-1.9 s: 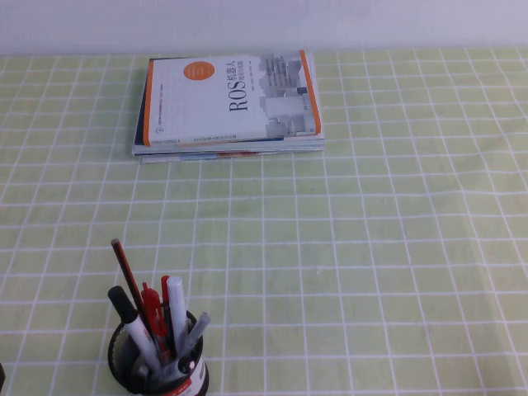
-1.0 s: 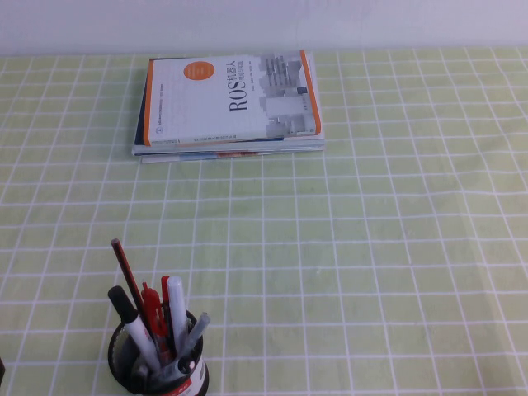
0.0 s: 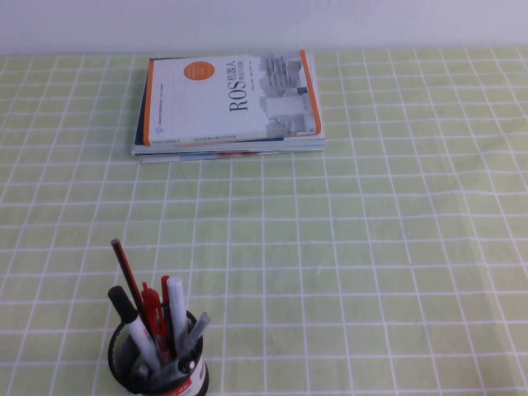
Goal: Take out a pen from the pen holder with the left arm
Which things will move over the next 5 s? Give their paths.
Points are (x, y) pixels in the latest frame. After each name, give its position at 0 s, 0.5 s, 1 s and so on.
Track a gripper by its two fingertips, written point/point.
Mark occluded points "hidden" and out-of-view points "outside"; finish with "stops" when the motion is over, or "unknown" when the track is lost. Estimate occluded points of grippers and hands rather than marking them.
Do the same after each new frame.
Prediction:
dark red pencil: (144, 315) (144, 315) (144, 315) (144, 315) (144, 315) (144, 315) (144, 315) (145, 315) (147, 310) (148, 278) (133, 205)
robot's left gripper: outside (47, 229)/(47, 229) (74, 246)/(74, 246) (75, 260)/(75, 260) (81, 253)/(81, 253) (88, 247)/(131, 261) (114, 233)/(156, 237) (121, 227)/(144, 228) (133, 227)/(134, 227) (153, 175)/(153, 175) (145, 59)/(146, 59)

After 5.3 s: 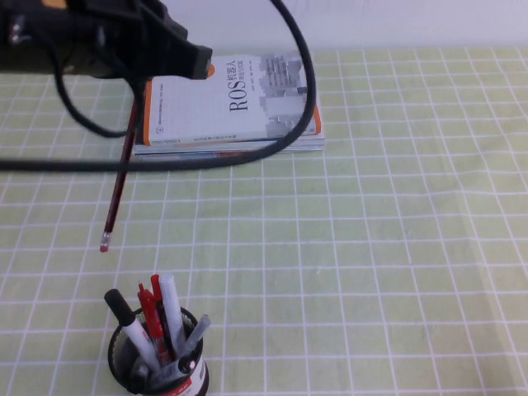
dark red pencil: (125, 161) (95, 180) (107, 197) (128, 208) (139, 226) (145, 233) stops
robot's left gripper: (174, 41)/(174, 41) (127, 99)/(127, 99) (152, 129)/(152, 129) (165, 148)/(165, 148) (174, 171)/(174, 171) (175, 181)/(177, 181) (157, 136)/(178, 141) (74, 78)/(75, 78) (20, 220)/(20, 220) (6, 286)/(6, 286) outside

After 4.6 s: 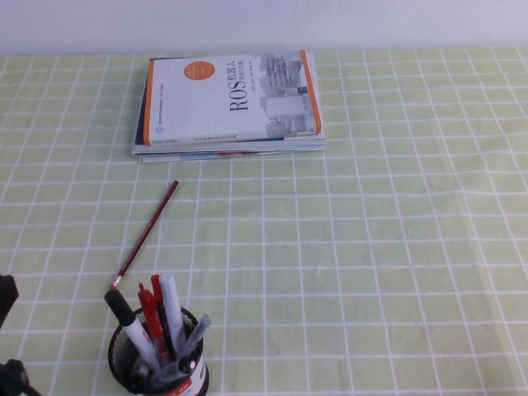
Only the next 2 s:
robot's left gripper: (6, 287)/(6, 287) outside outside outside outside

